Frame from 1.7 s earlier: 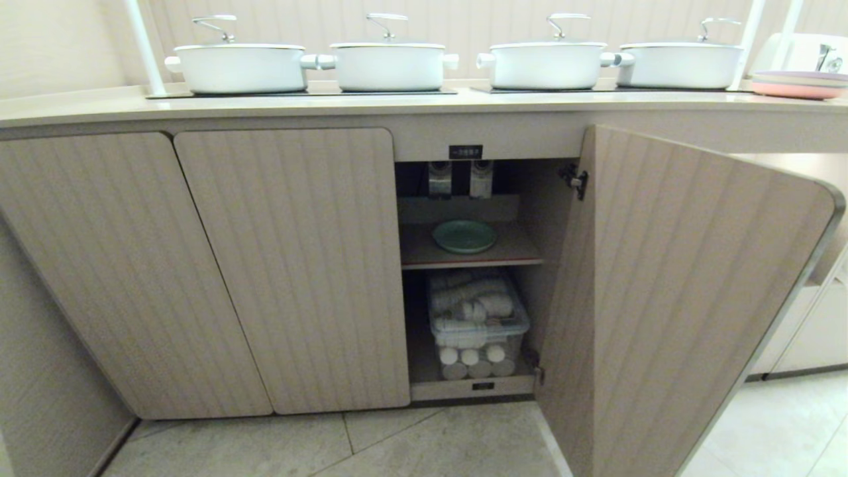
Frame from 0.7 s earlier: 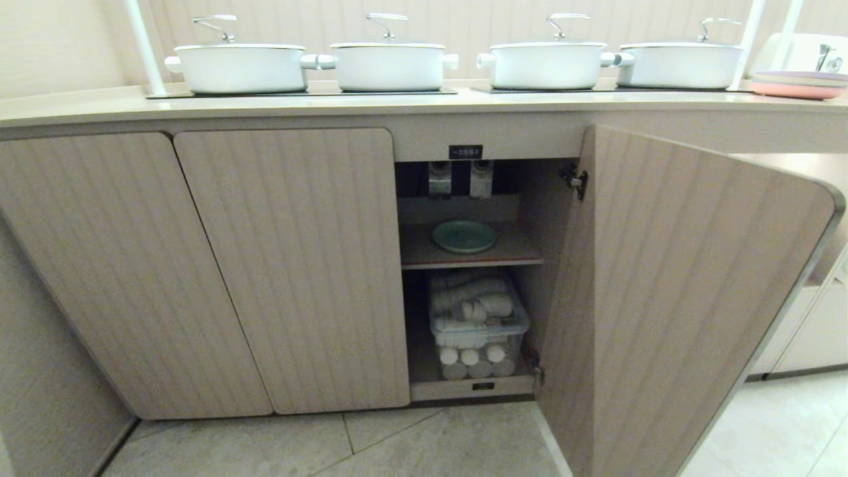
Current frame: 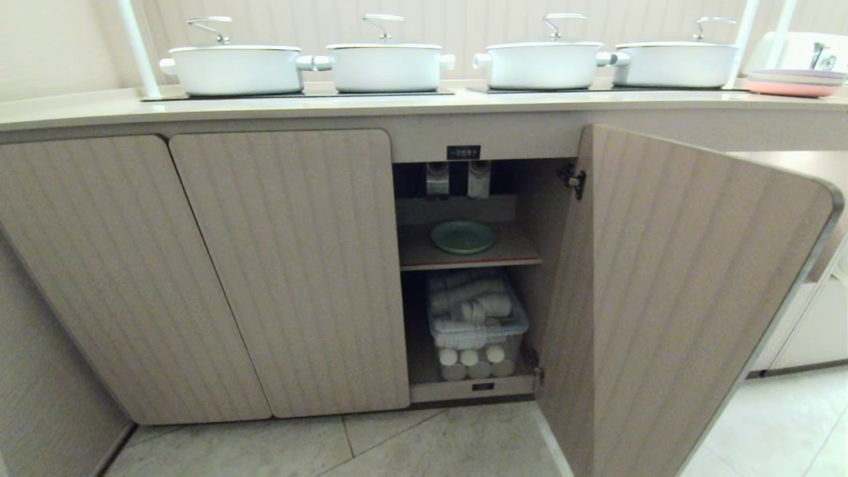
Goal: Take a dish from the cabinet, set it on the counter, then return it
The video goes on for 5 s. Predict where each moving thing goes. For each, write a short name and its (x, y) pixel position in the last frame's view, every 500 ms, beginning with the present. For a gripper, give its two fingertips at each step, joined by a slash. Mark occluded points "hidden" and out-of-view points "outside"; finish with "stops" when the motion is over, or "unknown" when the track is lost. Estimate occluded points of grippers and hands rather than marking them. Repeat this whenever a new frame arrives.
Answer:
green plate: (462, 237) (478, 237) (490, 237) (490, 237) (490, 237) (490, 237) (493, 241) (498, 255) (504, 268) (507, 277) (507, 277)

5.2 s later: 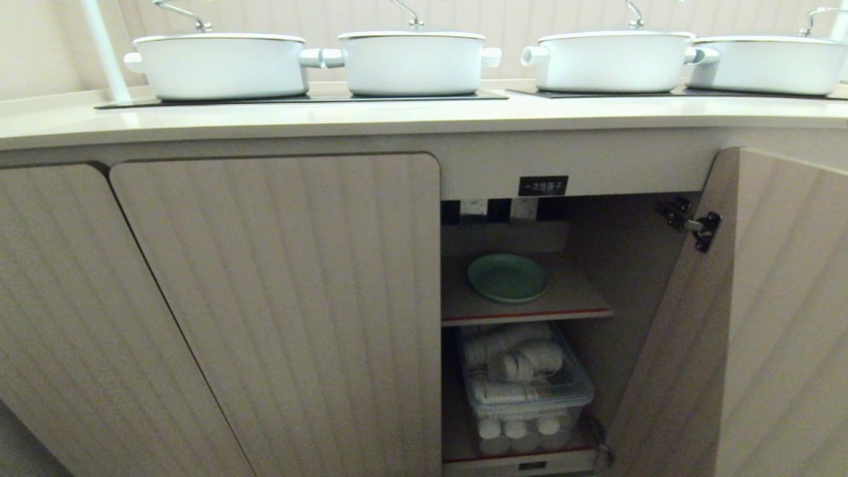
robot's right gripper: outside outside outside outside outside (812, 472)/(815, 470) (765, 433)/(767, 431) (705, 407)/(707, 404) (649, 368)/(651, 366) (623, 328)/(625, 327) (598, 312)/(600, 312)

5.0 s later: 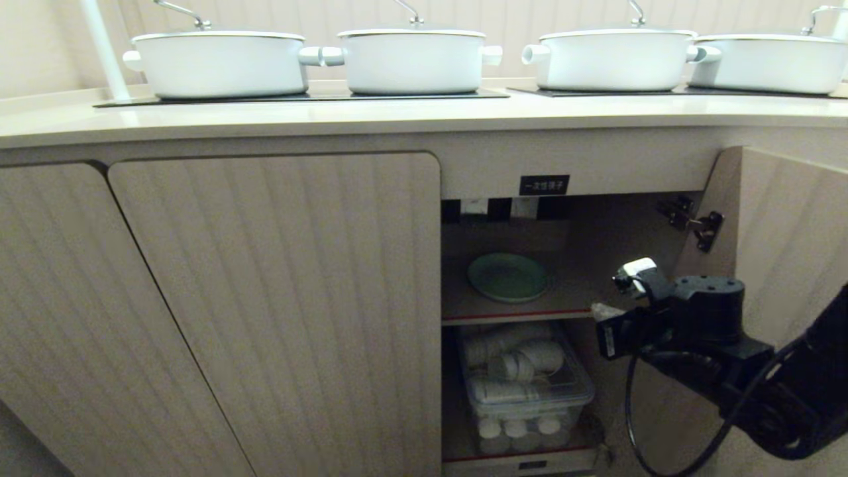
robot's right gripper: (598, 312)/(600, 312) (583, 294)/(585, 293) (586, 279)/(588, 279) (585, 270)/(587, 270) (578, 263)/(580, 263) (574, 262)/(575, 262) (572, 262)/(573, 262) (559, 263)/(584, 259) (549, 266)/(588, 260) (545, 257)/(589, 251) (542, 254)/(587, 248)

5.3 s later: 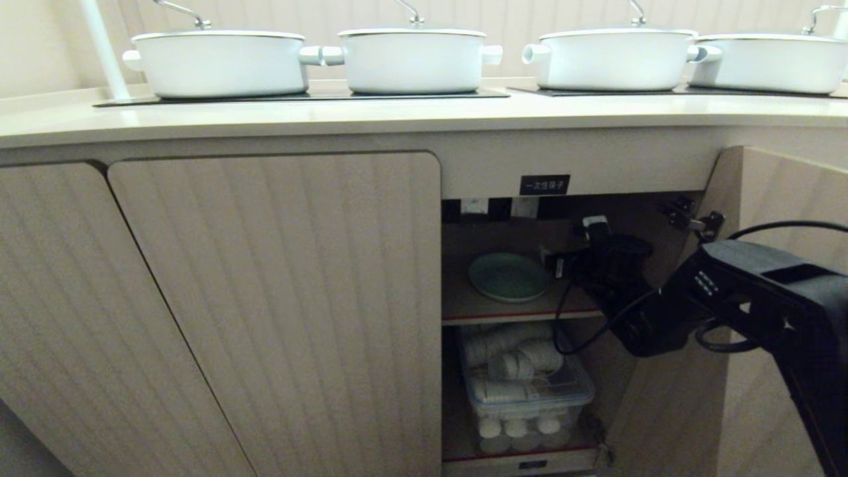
robot's right gripper: (543, 247)/(588, 242) (539, 251)/(583, 245) (535, 256)/(579, 250) (534, 259)/(577, 252) (536, 262)/(578, 255) (537, 271)/(579, 263) (537, 273)/(579, 265) (538, 277)/(580, 273) (536, 275)/(578, 271) (535, 279)/(577, 274) (531, 284)/(571, 280)

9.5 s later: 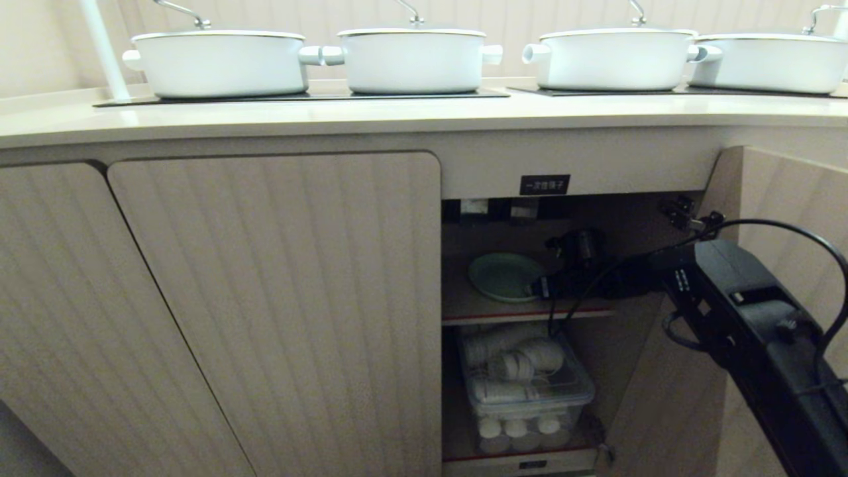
green plate: (507, 277) (507, 277) (508, 277) (507, 282) (507, 290) (509, 290) (511, 289) (513, 290) (513, 294) (513, 300) (517, 307)
robot's right gripper: (528, 291)/(567, 286) (527, 289)/(566, 285) (527, 290)/(566, 286) (538, 288)/(555, 287) (545, 286)/(548, 286) (547, 285)/(550, 285) (550, 280)/(553, 280) (555, 277)/(558, 278) (557, 289)/(559, 289) (558, 292)/(561, 293) (564, 297)/(567, 298)

